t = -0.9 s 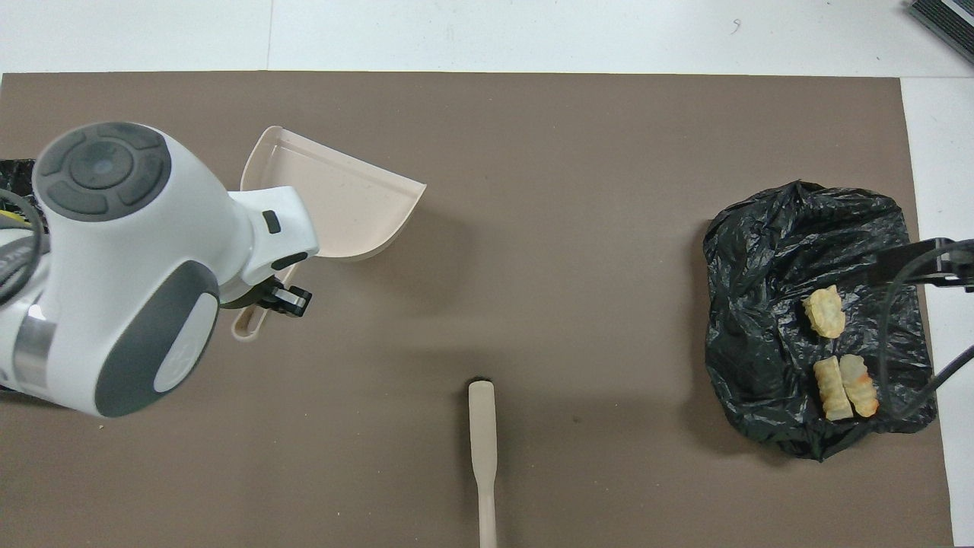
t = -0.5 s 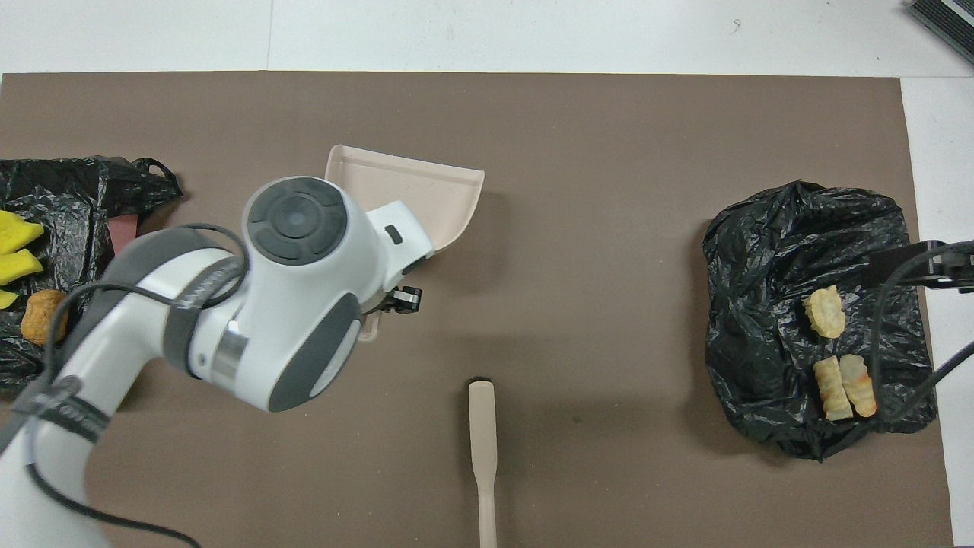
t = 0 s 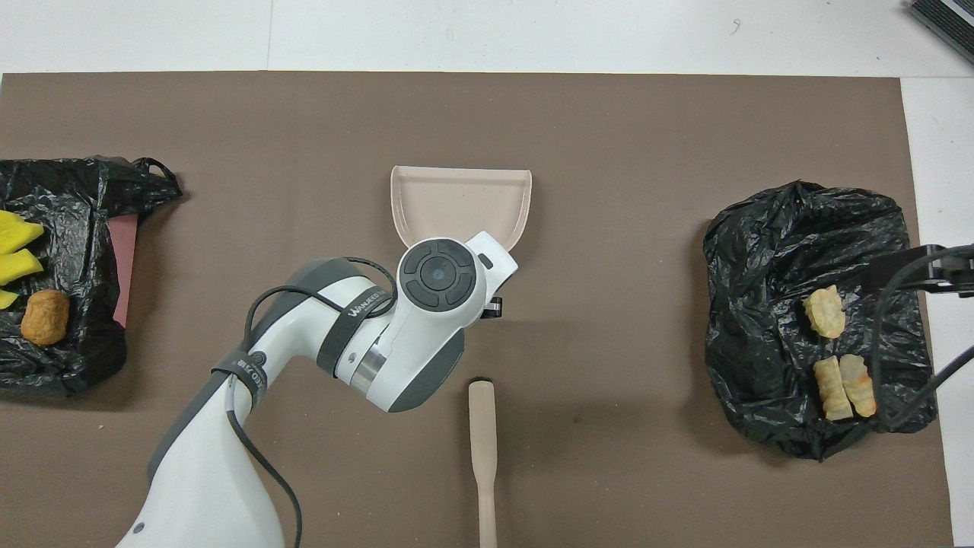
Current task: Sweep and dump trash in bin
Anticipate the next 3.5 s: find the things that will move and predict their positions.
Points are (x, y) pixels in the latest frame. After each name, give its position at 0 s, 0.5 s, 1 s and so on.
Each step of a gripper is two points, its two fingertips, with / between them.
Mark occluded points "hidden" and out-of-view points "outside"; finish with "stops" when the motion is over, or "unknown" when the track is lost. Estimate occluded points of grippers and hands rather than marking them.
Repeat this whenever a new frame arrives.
left gripper: (446, 300)/(464, 300) (471, 279)/(472, 294) (378, 247)/(377, 263) (226, 227)/(225, 246) (133, 239)/(131, 260) (121, 253)/(118, 275) (113, 262)/(110, 283) (113, 260)/(110, 282)

